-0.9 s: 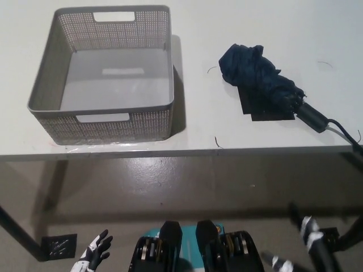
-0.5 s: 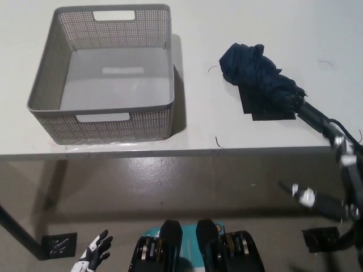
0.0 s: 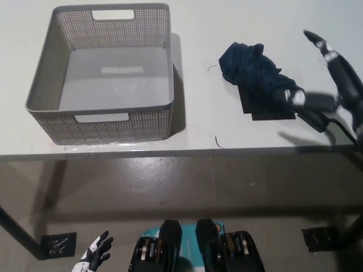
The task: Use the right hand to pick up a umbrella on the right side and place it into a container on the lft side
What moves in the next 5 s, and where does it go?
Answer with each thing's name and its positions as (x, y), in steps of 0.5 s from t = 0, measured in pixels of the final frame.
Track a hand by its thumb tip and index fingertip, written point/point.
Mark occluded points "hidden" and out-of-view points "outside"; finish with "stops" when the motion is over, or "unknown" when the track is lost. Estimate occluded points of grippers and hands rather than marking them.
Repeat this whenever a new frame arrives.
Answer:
folded navy umbrella: (267, 84) (267, 84) (266, 83) (264, 79) (271, 72) (277, 67) (250, 36) (209, 13) (107, 57) (79, 87) (78, 92)
left robot hand: (108, 231)/(112, 238) (108, 230)/(113, 237) (109, 227)/(114, 234) (114, 224)/(119, 230) (118, 221)/(122, 227) (117, 221)/(122, 227) (116, 224)/(120, 231) (114, 234)/(119, 241) (118, 242)/(122, 250) (127, 245)/(131, 252) (132, 246)/(136, 253)
right robot hand: (273, 95)/(304, 32) (286, 97)/(308, 55) (284, 102)/(305, 69) (282, 100)/(300, 73) (289, 94)/(305, 74) (294, 88)/(308, 72) (268, 54)/(278, 38) (229, 29)/(239, 10) (156, 38)/(150, 24) (112, 34)/(106, 20) (103, 38)/(128, 3)

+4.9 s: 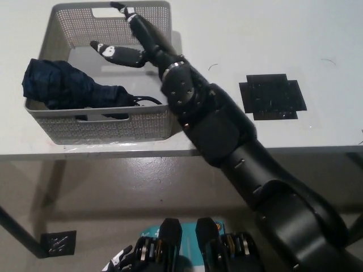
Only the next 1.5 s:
right robot hand: (91, 43)/(111, 4) (150, 15)/(200, 0) (226, 65)/(264, 3) (267, 232)/(299, 179)

